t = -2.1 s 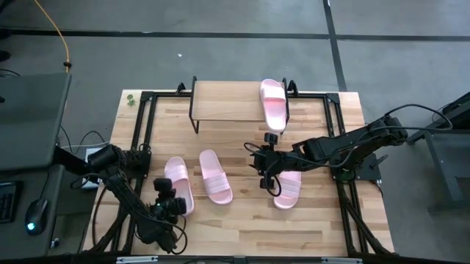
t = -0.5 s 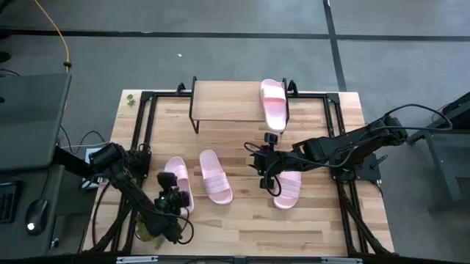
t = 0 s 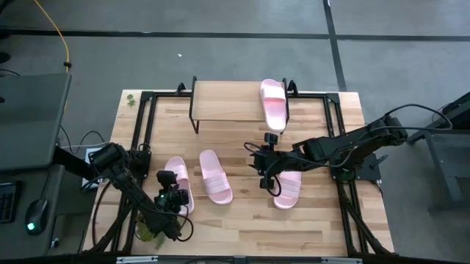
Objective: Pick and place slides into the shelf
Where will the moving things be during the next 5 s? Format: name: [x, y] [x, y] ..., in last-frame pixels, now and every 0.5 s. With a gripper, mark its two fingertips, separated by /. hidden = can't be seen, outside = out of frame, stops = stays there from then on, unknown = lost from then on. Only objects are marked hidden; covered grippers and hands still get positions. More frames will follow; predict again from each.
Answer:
robot's left gripper: [177, 175]/[178, 183] [179, 169]/[181, 178] [179, 171]/[180, 176] [177, 174]/[177, 174] [177, 174]/[177, 174] [177, 177]/[177, 178] [182, 174]/[184, 182] [175, 169]/[178, 176] [174, 163]/[177, 170] [173, 162]/[176, 169] [174, 166]/[174, 166]

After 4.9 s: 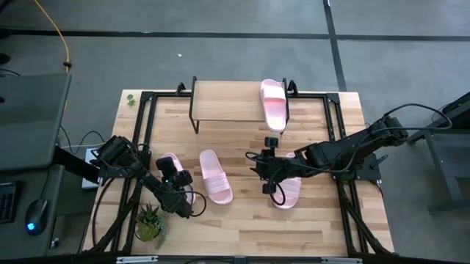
pink slide sandal: [178, 181] [177, 179] [181, 180] [188, 180] [195, 169] [202, 167] [208, 162] [213, 158] [215, 161] stops
robot's left gripper: [174, 165]/[174, 166] [172, 165]/[172, 165] [178, 167]/[178, 167] [185, 165]/[185, 165] [192, 152]/[192, 152] [201, 145]/[201, 145] [209, 142]/[209, 142] [214, 141]/[214, 141] [215, 142]/[215, 142] [219, 145]/[219, 145] [221, 143]/[221, 143]
robot's right gripper: [250, 168]/[251, 159] [250, 168]/[250, 159] [251, 165]/[252, 156] [254, 164]/[255, 156] [255, 166]/[256, 158] [247, 176]/[246, 166] [241, 185]/[241, 174] [232, 190]/[231, 180] [230, 190]/[229, 179] [228, 190]/[227, 179] [224, 191]/[223, 181]

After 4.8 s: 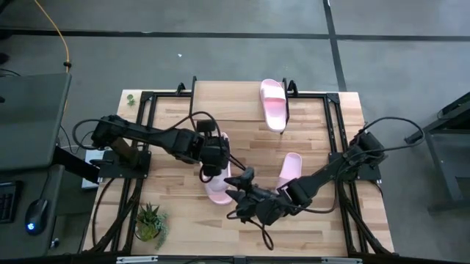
pink slide sandal: [217, 162] [218, 162] [218, 163] [217, 163] [217, 162] [219, 157] [221, 153] [226, 136] [232, 116] [239, 100] [244, 95]
robot's left gripper: [220, 144]/[220, 144] [221, 143]/[221, 143] [222, 145]/[222, 145] [222, 145]/[222, 145] [221, 142]/[222, 148] [218, 129]/[220, 141] [205, 133]/[207, 144] [200, 140]/[201, 149] [197, 139]/[197, 148] stops
robot's right gripper: [226, 191]/[224, 181] [224, 191]/[222, 180] [223, 187]/[222, 178] [222, 185]/[221, 181] [222, 185]/[222, 182] [223, 183]/[222, 180] [225, 171]/[225, 167] [230, 154]/[229, 150] [236, 127]/[235, 124] [242, 108]/[242, 105] [248, 99]/[247, 96]

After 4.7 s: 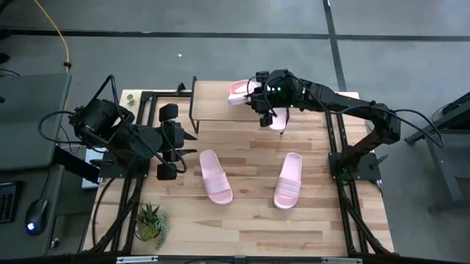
pink slide sandal: [242, 93] [246, 96] [249, 99] stops
robot's right gripper: [244, 102]/[244, 99] [249, 101]/[248, 98] [254, 113]/[253, 110] [257, 117]/[256, 114] [258, 117]/[257, 110] [257, 120]/[256, 109] [263, 122]/[263, 112] [261, 125]/[261, 112] [255, 109]/[256, 94] [251, 124]/[251, 109] [253, 153]/[251, 138]

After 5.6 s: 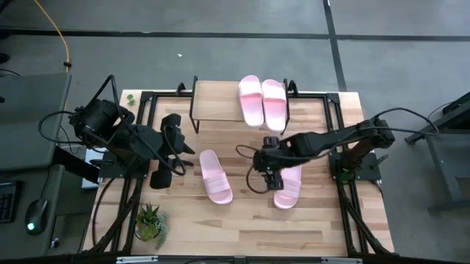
robot's right gripper: [263, 175]/[262, 159] [272, 185]/[273, 169] [279, 194]/[280, 178] [281, 203]/[283, 188] [285, 205]/[287, 191] [287, 203]/[290, 190] [284, 203]/[288, 190] [287, 200]/[291, 187] [291, 193]/[295, 182] [291, 191]/[293, 184] [291, 189]/[291, 188]

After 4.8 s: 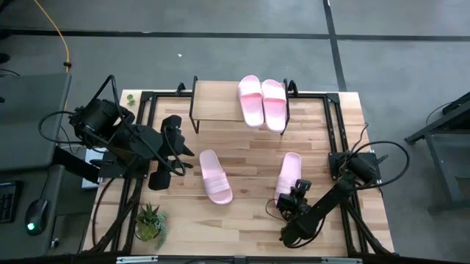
pink slide sandal: [288, 180] [286, 181] [283, 180] [276, 178] [269, 175] [262, 167] [253, 156] [245, 144] [238, 130] [233, 115] [229, 107]
robot's right gripper: [291, 189]/[292, 188] [292, 187]/[292, 187] [288, 184]/[288, 184] [284, 180]/[284, 180] [276, 175]/[276, 175] [268, 171]/[268, 171] [262, 162]/[262, 162] [253, 151]/[253, 151] [241, 130]/[241, 130] [237, 113]/[237, 113] [231, 102]/[231, 102]

